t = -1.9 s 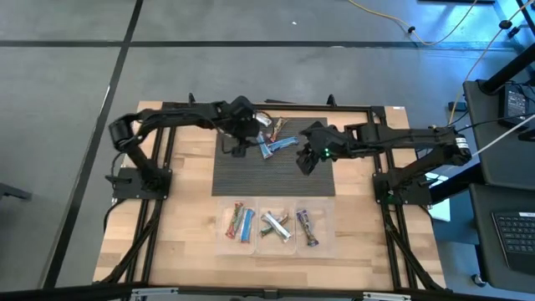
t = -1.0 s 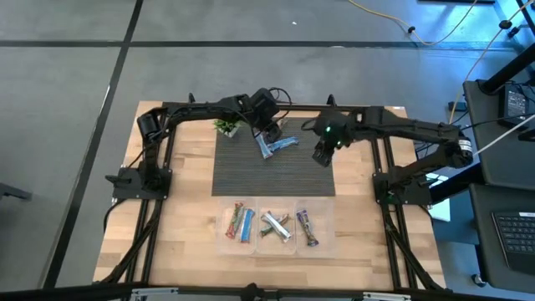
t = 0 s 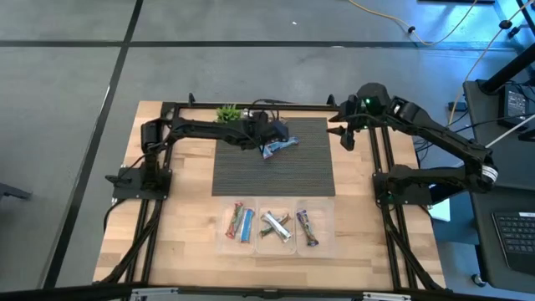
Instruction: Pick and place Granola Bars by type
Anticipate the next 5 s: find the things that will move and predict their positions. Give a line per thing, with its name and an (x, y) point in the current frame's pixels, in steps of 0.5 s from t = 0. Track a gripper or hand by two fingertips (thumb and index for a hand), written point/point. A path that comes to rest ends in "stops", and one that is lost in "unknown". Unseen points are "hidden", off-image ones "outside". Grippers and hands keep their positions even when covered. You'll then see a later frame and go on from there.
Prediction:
light blue granola bar: (263, 145) (263, 146) hidden hidden hidden hidden hidden (246, 207) (245, 213) (243, 220) (241, 224)
robot's left gripper: (265, 131)/(277, 130) (260, 141)/(271, 138) (255, 149)/(266, 145) (256, 149)/(267, 147) (257, 149)/(267, 148) (260, 145)/(264, 144) (262, 154)/(266, 155) (248, 198)/(252, 199) (241, 218)/(246, 219) (238, 223)/(242, 224) (236, 228)/(241, 228)
robot's right gripper: (327, 131)/(329, 121) (326, 130)/(328, 121) (327, 131)/(328, 121) (327, 131)/(329, 122) (327, 131)/(329, 122) (327, 131)/(329, 122) (326, 131)/(329, 122) (318, 126)/(321, 118) stops

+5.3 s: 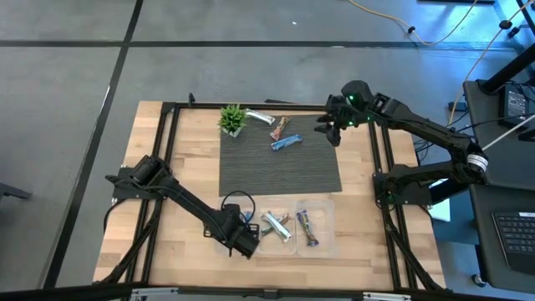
robot's left gripper: (234, 231)/(239, 231) (235, 230)/(240, 230) (240, 219)/(245, 220) (239, 157)/(244, 159) (227, 119)/(231, 122) (248, 128)/(250, 131) stops
robot's right gripper: (314, 129)/(317, 121) (307, 138)/(307, 129) (300, 138)/(299, 129) (296, 135)/(296, 126) (291, 127)/(291, 119) (292, 138)/(291, 130) (286, 138)/(285, 130) (288, 142)/(286, 133) (289, 146)/(288, 138) (290, 143)/(290, 140) (291, 139)/(291, 137)

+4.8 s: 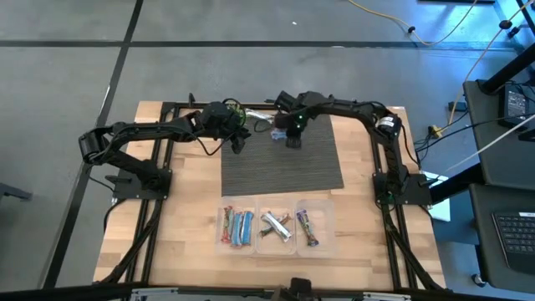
blue granola bar: (288, 135) (294, 147) (304, 202) hidden hidden hidden hidden (318, 227) stops
robot's left gripper: (249, 131)/(251, 134) (249, 131)/(251, 134) (249, 131)/(251, 134) (249, 131)/(251, 134) (249, 131)/(251, 134) (249, 131)/(251, 134) (248, 130)/(252, 138) (262, 122)/(264, 131) (282, 113)/(287, 120) (281, 119)/(287, 125) (279, 124)/(285, 129)
robot's right gripper: (289, 138)/(290, 136) (294, 151)/(296, 149) (300, 193)/(303, 191) (308, 220)/(311, 218) (310, 229)/(314, 228) (309, 231)/(316, 229) (312, 217)/(321, 212) (329, 168)/(338, 162) (347, 137)/(356, 133) (352, 135)/(362, 132) (353, 137)/(362, 133)

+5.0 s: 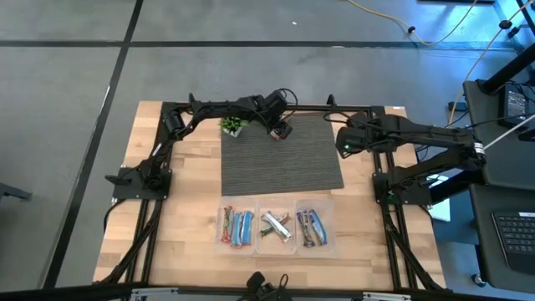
brown, red and blue granola bar: (280, 127) (280, 127) (280, 127) (280, 127) (280, 127) (280, 127) (280, 127) (276, 123) (264, 118) (250, 123) (236, 133)
hand on the right: outside outside outside outside (318, 287)/(310, 273) (309, 287)/(300, 276) (307, 288)/(298, 277) (307, 293)/(304, 284) (308, 299)/(312, 294) outside outside
robot's left gripper: (279, 124)/(285, 129) (280, 123)/(285, 127) (265, 98)/(269, 104) (239, 106)/(244, 112) (234, 116)/(238, 122) (234, 116)/(239, 122) (234, 117)/(239, 122) (235, 117)/(239, 122) (235, 119)/(239, 126) (243, 138)/(247, 147) (237, 143)/(242, 152)
robot's right gripper: (353, 137)/(362, 133) (353, 136)/(362, 131) (321, 122)/(324, 113) (296, 114)/(297, 104) (287, 125)/(285, 112) (284, 132)/(281, 121) (284, 133)/(281, 124) (281, 124)/(281, 121) (267, 118)/(267, 115) (252, 128)/(251, 124) (235, 140)/(235, 135)

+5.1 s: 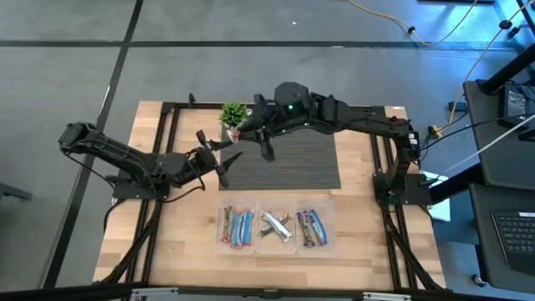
brown, red and blue granola bar: (234, 135) (233, 130) (229, 132) (225, 135) (228, 135) (230, 134) (242, 146) (250, 175) (248, 201) (244, 214) (243, 218)
robot's left gripper: (237, 142)/(242, 151) (229, 126)/(239, 139) (228, 123)/(239, 136) (230, 125)/(237, 134) (228, 123)/(233, 128) (228, 123)/(232, 128) (244, 145)/(248, 149) (245, 188)/(249, 191) (239, 223)/(244, 225) stops
robot's right gripper: (235, 138)/(235, 133) (237, 131)/(237, 127) (227, 137)/(227, 132) (227, 138)/(227, 134) (230, 136)/(230, 124) (272, 100)/(277, 88) (279, 89)/(282, 78) stops

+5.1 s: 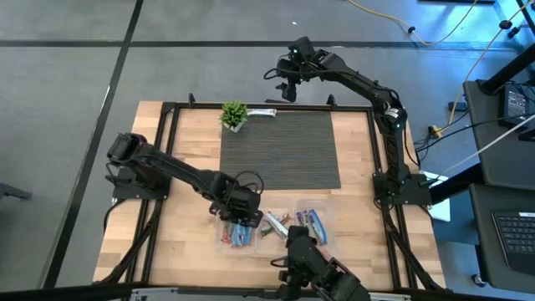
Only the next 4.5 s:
robot's left gripper: (240, 224)/(248, 226) (250, 156)/(255, 161) (260, 105)/(262, 111) (264, 106)/(265, 113) (263, 107)/(264, 114) (262, 109)/(263, 116) (260, 112)/(262, 118) (264, 107)/(269, 112) (262, 104)/(267, 106) (262, 111)/(266, 112)
robot's right gripper: (277, 87)/(279, 76) (288, 85)/(290, 74) (302, 72)/(308, 62) (305, 73)/(314, 64) (302, 76)/(311, 68) stops

